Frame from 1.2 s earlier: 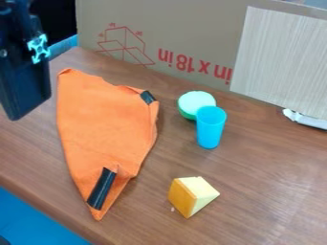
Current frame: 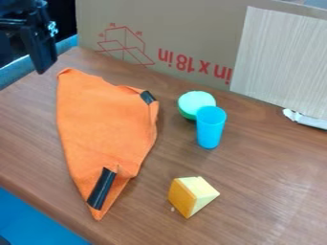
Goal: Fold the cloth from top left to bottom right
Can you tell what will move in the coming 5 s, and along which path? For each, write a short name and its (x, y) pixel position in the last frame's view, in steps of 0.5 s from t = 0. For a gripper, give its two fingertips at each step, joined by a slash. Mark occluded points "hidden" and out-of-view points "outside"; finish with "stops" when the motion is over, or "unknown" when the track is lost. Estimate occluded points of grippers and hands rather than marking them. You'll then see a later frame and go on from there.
black robot gripper: (0, 69)/(41, 73) (14, 63)/(52, 66) (24, 63)/(59, 63) (29, 70)/(63, 69) (35, 76)/(68, 72) (39, 77)/(72, 73) (42, 83)/(73, 81) (49, 86)/(72, 84) (57, 85)/(69, 85) (63, 83)/(71, 83) (71, 80)/(77, 81)

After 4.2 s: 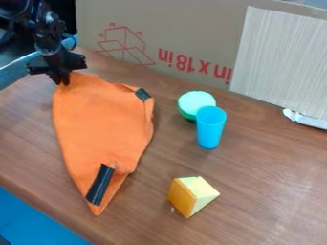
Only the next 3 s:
orange cloth: (100, 129) (103, 132) (107, 135) (110, 138) (112, 145) (115, 155) (117, 160)
black robot gripper: (58, 84)/(66, 85) (66, 82)/(73, 82) (74, 79)/(80, 79) (82, 76)/(87, 77) (87, 96)/(90, 98) (91, 122)/(91, 125) (94, 137)/(92, 142)

